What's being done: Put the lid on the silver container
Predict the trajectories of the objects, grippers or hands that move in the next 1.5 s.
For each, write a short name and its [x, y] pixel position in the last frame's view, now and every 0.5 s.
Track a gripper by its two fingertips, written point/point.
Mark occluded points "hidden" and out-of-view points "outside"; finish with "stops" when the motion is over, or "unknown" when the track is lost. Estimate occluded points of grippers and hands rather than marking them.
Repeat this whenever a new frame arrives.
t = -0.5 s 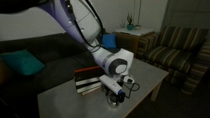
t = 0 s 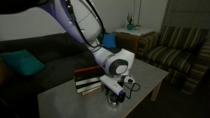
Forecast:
gripper: [117, 104]/[107, 95] [116, 102]/[106, 93] [116, 102]/[107, 93] [120, 103]/[112, 93]

